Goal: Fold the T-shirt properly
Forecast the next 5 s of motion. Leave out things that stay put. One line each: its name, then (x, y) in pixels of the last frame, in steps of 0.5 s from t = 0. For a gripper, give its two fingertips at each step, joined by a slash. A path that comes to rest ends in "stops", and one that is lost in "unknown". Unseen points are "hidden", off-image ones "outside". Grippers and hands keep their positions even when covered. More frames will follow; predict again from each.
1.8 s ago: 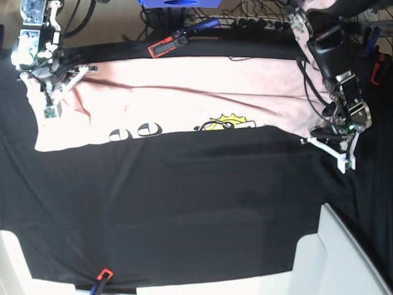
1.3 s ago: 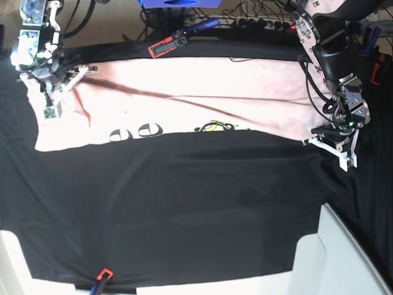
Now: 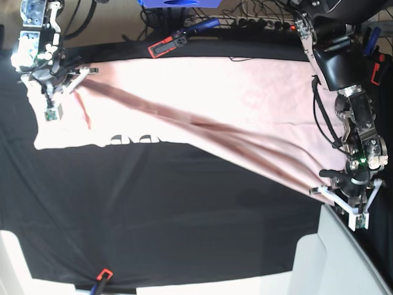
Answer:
pale pink printed T-shirt: (200, 108) (193, 105) (187, 101) (185, 100) stops
robot's left gripper: (337, 203)/(336, 203) (335, 171)/(333, 171) (341, 127)/(340, 127) (343, 101)/(342, 100) (338, 82)/(337, 82) (339, 95)/(338, 95) (334, 93)/(333, 93) (334, 94)/(333, 94) (342, 95)/(329, 94) (362, 104)/(349, 105) (355, 93)/(340, 98)
robot's right gripper: (68, 88)/(67, 88) (67, 87)/(67, 87) (67, 86)/(67, 86) (67, 86)/(66, 86) (67, 86)/(66, 86) (66, 87)/(65, 87) (53, 87)/(52, 87) (56, 84)/(55, 84) (58, 87)/(44, 86) (43, 91)/(28, 89) (35, 113)/(20, 111)

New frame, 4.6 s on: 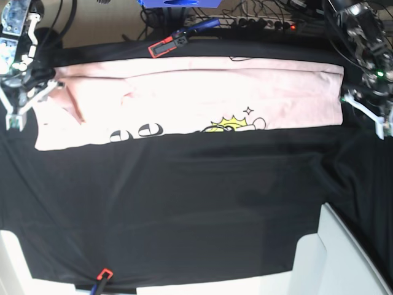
pale pink printed T-shirt: (184, 98) (184, 99) (184, 99) (184, 99) (181, 98) (171, 99) (161, 99) (152, 100) (149, 100) (147, 100) (146, 100)
robot's left gripper: (373, 108)/(357, 110) (351, 90)/(336, 95) (343, 85)/(329, 91) (324, 90)/(321, 91) (324, 99)/(321, 99) (268, 101)/(265, 100) (224, 94)/(221, 93) (209, 96)/(205, 96) (198, 92)/(195, 91) (191, 90)/(188, 90) (178, 89)/(167, 85)
robot's right gripper: (40, 97)/(26, 95) (35, 109)/(20, 108) (36, 109)/(21, 108) (57, 110)/(41, 110) (57, 110)/(41, 110) (57, 110)/(41, 110) (57, 110)/(41, 110) (57, 110)/(41, 110) (57, 110)/(41, 110) (57, 110)/(41, 110) (59, 103)/(43, 103)

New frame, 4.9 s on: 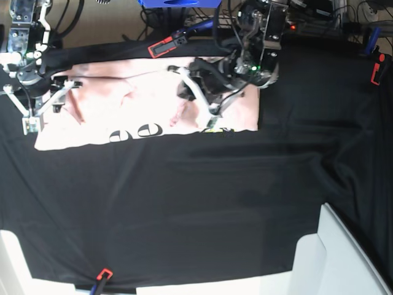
pale pink printed T-shirt: (146, 100) (146, 100) (146, 100) (146, 100) (146, 100) (146, 100) (146, 100) (146, 100) (147, 100) (149, 100) (123, 96)
robot's left gripper: (181, 87)/(175, 85) (183, 106)/(171, 100) (225, 102)/(225, 102) (212, 83)/(212, 83) (246, 102)/(246, 102) (325, 78)/(325, 78) (318, 74)/(318, 74) (319, 74)/(319, 74) (299, 87)/(299, 87) (282, 95)/(282, 95) (258, 105)/(258, 105)
robot's right gripper: (58, 108)/(42, 108) (60, 100)/(45, 101) (83, 108)/(67, 111) (44, 123)/(28, 121) (40, 126)/(24, 125) (32, 112)/(14, 109) (43, 109)/(27, 104) (44, 112)/(32, 103) (73, 111)/(60, 104) (65, 95)/(64, 94) (37, 94)/(36, 94)

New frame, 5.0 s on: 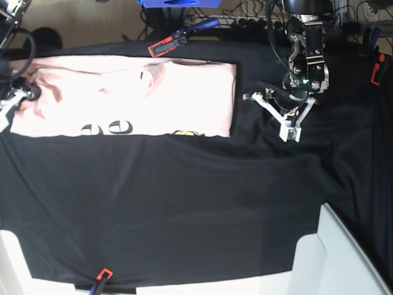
pale pink printed T-shirt: (123, 96) (104, 104) (100, 108) (105, 109) (110, 110) (126, 107) (138, 107) (137, 105) (144, 100) (147, 98) (147, 98)
robot's left gripper: (258, 105)/(258, 105) (257, 102)/(257, 102) (258, 101)/(258, 101) (259, 101)/(259, 101) (292, 92)/(292, 92) (298, 91)/(298, 91) (299, 90)/(299, 90) (299, 90)/(299, 90) (299, 91)/(299, 91) (319, 80)/(319, 80) (334, 76)/(334, 76)
robot's right gripper: (37, 94)/(36, 94) outside (8, 136)/(6, 137) (41, 130)/(39, 131) (72, 120)/(70, 122) (123, 102)/(121, 103) (166, 101)/(163, 102) (155, 100)/(153, 101) (190, 93)/(166, 99) (141, 83)/(140, 83) (151, 72)/(150, 72)

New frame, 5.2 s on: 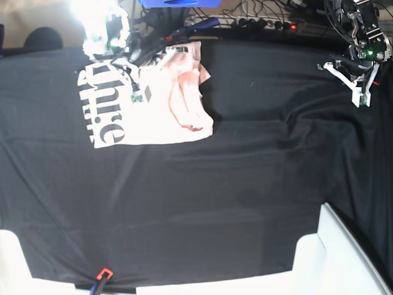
pale pink printed T-shirt: (147, 98) (147, 98) (147, 98) (147, 98) (147, 98) (147, 98) (146, 99) (145, 99) (146, 101) (150, 112) (155, 133)
robot's left gripper: (335, 76)/(335, 76) (321, 87)/(320, 87) (278, 106)/(262, 98) (254, 94)/(240, 89) (217, 84)/(205, 78) (224, 85)/(212, 82) (189, 85)/(177, 82) (181, 98)/(167, 97) (173, 95)/(171, 95) (177, 121)/(175, 121) (185, 156)/(183, 155)
robot's right gripper: (158, 64)/(157, 64) (143, 88)/(143, 88) (110, 103)/(109, 103) (111, 101)/(110, 101) (112, 98)/(111, 98) (112, 98)/(111, 98) (112, 98)/(111, 98) (112, 97)/(112, 97) (112, 98)/(112, 98) (107, 98)/(107, 98) (108, 97)/(107, 97)

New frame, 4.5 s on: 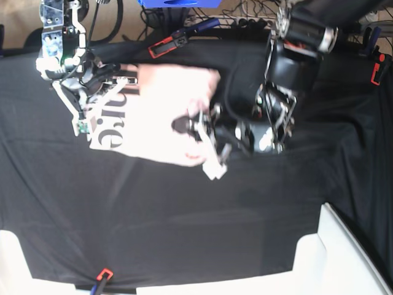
pale pink printed T-shirt: (150, 112) (155, 133) (159, 154) (159, 155) (158, 155) (158, 155) (158, 155) (159, 155) (160, 152) (163, 147) (172, 141)
robot's left gripper: (177, 121)/(175, 121) (185, 156)/(183, 155) (182, 169)/(179, 169) (187, 186)/(171, 181) (238, 191)/(223, 188) (247, 104)/(247, 104) (236, 83)/(236, 83) (252, 82)/(252, 82) (252, 83)/(252, 83) (253, 93)/(253, 93) (237, 96)/(237, 96)
robot's right gripper: (107, 98)/(107, 98) (108, 97)/(107, 97) (108, 97)/(107, 97) (108, 97)/(107, 97) (121, 117)/(112, 119) (91, 141)/(68, 147) (100, 131)/(80, 133) (124, 118)/(105, 120) (126, 106)/(120, 106) (133, 85)/(132, 85) (167, 78)/(165, 78)

